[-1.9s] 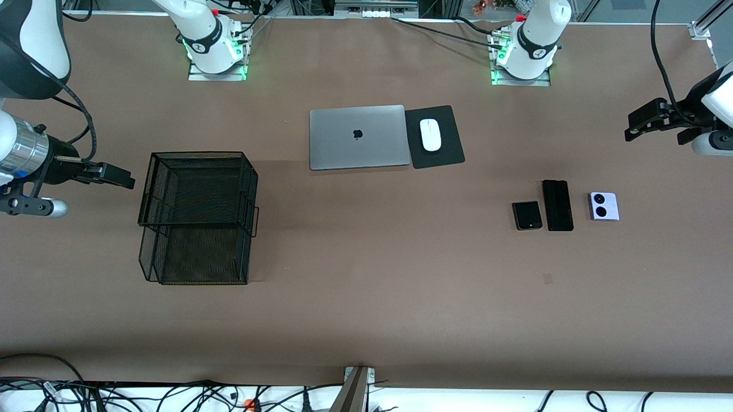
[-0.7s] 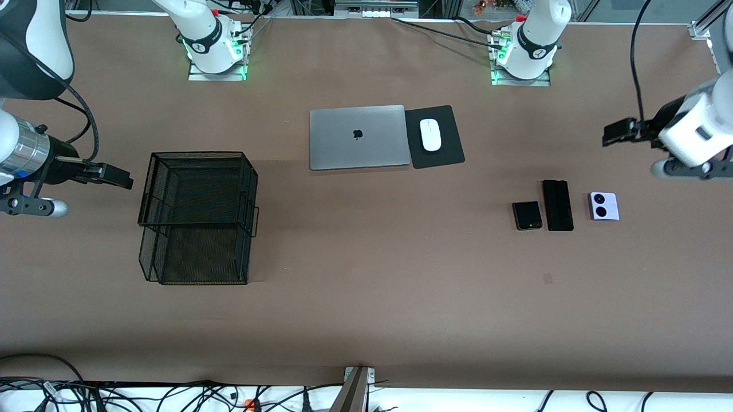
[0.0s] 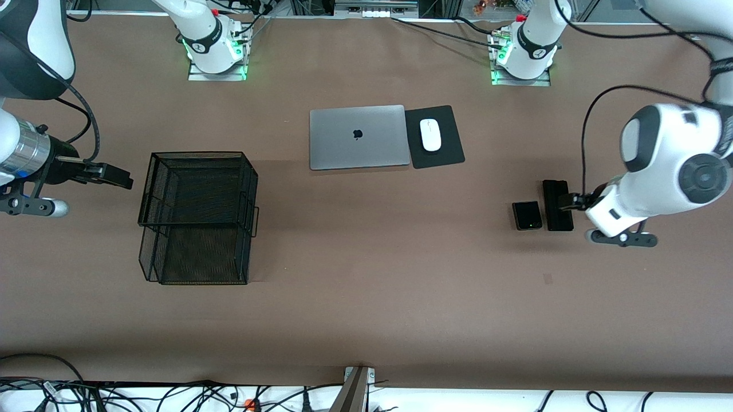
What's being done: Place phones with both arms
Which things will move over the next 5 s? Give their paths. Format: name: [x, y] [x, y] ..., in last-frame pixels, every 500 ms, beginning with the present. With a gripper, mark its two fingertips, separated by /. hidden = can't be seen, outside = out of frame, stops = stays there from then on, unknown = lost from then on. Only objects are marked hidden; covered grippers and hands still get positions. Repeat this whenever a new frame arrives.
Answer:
small black folded phone: [527, 215] [527, 215] [527, 215] [527, 215] [527, 215] [527, 215] [527, 215] [527, 215] [527, 215] [521, 216] [491, 218]
robot's left gripper: [563, 206]/[600, 209] [538, 220]/[570, 223] [518, 223]/[547, 222] [509, 221]/[537, 219] stops

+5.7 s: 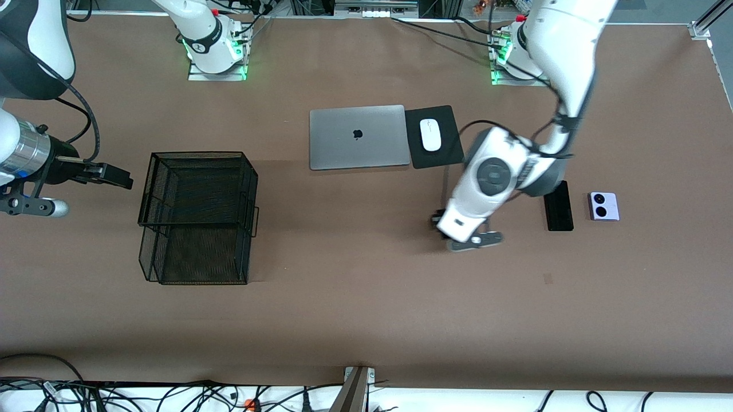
small black folded phone: [448, 222] hidden [356, 227] [361, 234] stops
robot's left gripper: [438, 228]/[463, 224] [374, 220]/[399, 219] [346, 226]/[371, 226] [350, 237]/[375, 236] [348, 238]/[378, 236] [389, 232]/[422, 231] [482, 217]/[517, 224] [553, 207]/[589, 218] [572, 208]/[605, 215] [549, 202]/[580, 203] [545, 202]/[575, 202]
robot's right gripper: [89, 180]/[130, 185] [89, 180]/[130, 185] [89, 180]/[129, 185] [89, 180]/[129, 185] [89, 180]/[129, 185] [122, 183]/[163, 184] [262, 208]/[299, 209] [340, 222]/[371, 220] [347, 230]/[376, 225] stops

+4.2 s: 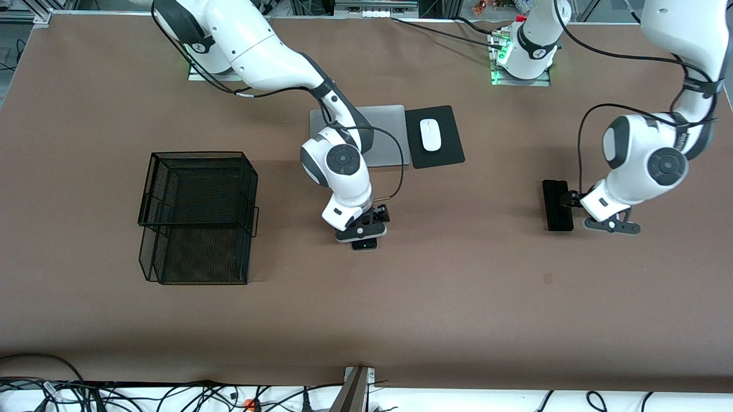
small black folded phone: [363, 235] [363, 235] [363, 235] [363, 235] [306, 221] [231, 203] [166, 188] [164, 190] [162, 192] [164, 193] [167, 195]
long black smartphone: [558, 205] [558, 205] [558, 205] [558, 205] [558, 205] [558, 205] [557, 205] [551, 210] [544, 215] [500, 221] [434, 218]
robot's left gripper: [564, 207]/[596, 211] [547, 202]/[577, 203] [545, 203]/[575, 203] [544, 207]/[573, 207] [542, 208]/[570, 208] [540, 209]/[569, 208] [543, 210]/[567, 209] [544, 212]/[567, 211] [536, 218]/[560, 217] [487, 226]/[511, 223] [420, 221]/[445, 220]
robot's right gripper: [349, 231]/[379, 226] [348, 234]/[377, 229] [349, 233]/[377, 227] [352, 234]/[376, 228] [326, 239]/[351, 236] [205, 225]/[239, 225] [143, 186]/[177, 187] [131, 182]/[161, 182] [147, 185]/[174, 187] [153, 186]/[179, 189] [159, 186]/[184, 190]

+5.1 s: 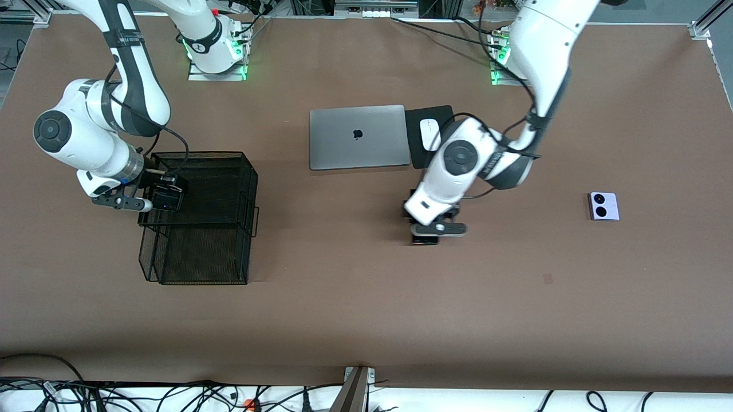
long black smartphone: [425, 217] [376, 210] [372, 217] [370, 225] stops
robot's left gripper: [410, 219]/[435, 220] [364, 210]/[388, 212] [357, 228]/[381, 227] [354, 229]/[383, 227] [378, 226]/[409, 225] [440, 222]/[472, 224] [501, 226]/[533, 230] [574, 221]/[608, 228] [596, 214]/[629, 219] [597, 208]/[627, 211] [598, 210]/[627, 211]
robot's right gripper: [160, 186]/[185, 190] [141, 195]/[173, 200] [116, 200]/[151, 205] [134, 201]/[168, 206] [175, 206]/[210, 209] [264, 214]/[301, 216] [343, 229]/[375, 226] [354, 236]/[384, 231] stops

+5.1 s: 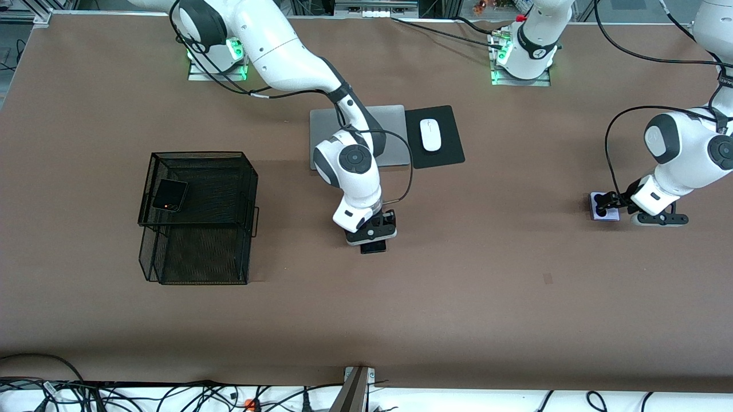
long black smartphone: [370, 227] [358, 229] [305, 232] [231, 214] [213, 175] [215, 166] [213, 171] [214, 178] [214, 179] stops
lavender folded phone: [604, 206] [604, 206] [604, 206] [604, 206] [604, 206] [604, 206] [604, 206] [604, 206] [603, 206] [562, 214] [522, 221]
robot's left gripper: [598, 210]/[627, 211] [592, 211]/[621, 212] [590, 213]/[618, 213] [590, 212]/[618, 213] [590, 212]/[618, 213] [590, 210]/[618, 212] [589, 211]/[616, 212] [591, 212]/[616, 213] [592, 213]/[616, 213] [583, 222]/[608, 222] [533, 231]/[560, 231]
robot's right gripper: [360, 238]/[384, 234] [353, 238]/[378, 234] [288, 245]/[319, 244] [206, 230]/[238, 229] [199, 188]/[227, 189] [200, 177]/[227, 179] [200, 184]/[226, 186] [200, 189]/[226, 191] [199, 189]/[225, 192] [195, 190]/[227, 193] [194, 194]/[226, 197]

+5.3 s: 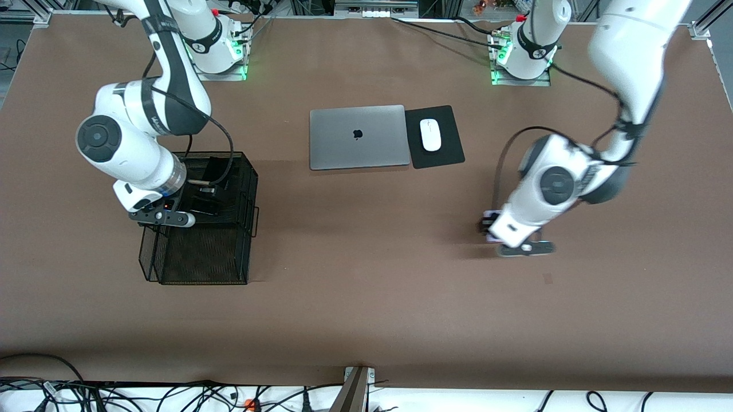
lavender folded phone: [498, 225] hidden hidden hidden hidden hidden [381, 225] stops
robot's left gripper: [483, 232]/[510, 231] [418, 231]/[444, 230] [372, 228]/[398, 227] [369, 230]/[394, 229] [363, 232]/[392, 229] [383, 238]/[414, 235] [435, 233]/[469, 233] [512, 234]/[548, 238] [583, 218]/[627, 220] [604, 187]/[652, 187] [636, 161]/[683, 165]
robot's right gripper: [189, 199]/[222, 203] [205, 207]/[238, 213] [208, 209]/[240, 217] [208, 209]/[240, 217] [209, 209]/[242, 216] [218, 212]/[251, 218] [284, 218]/[318, 222] [349, 232]/[381, 228] [362, 245]/[391, 236] [368, 243]/[397, 232] [370, 242]/[398, 231]

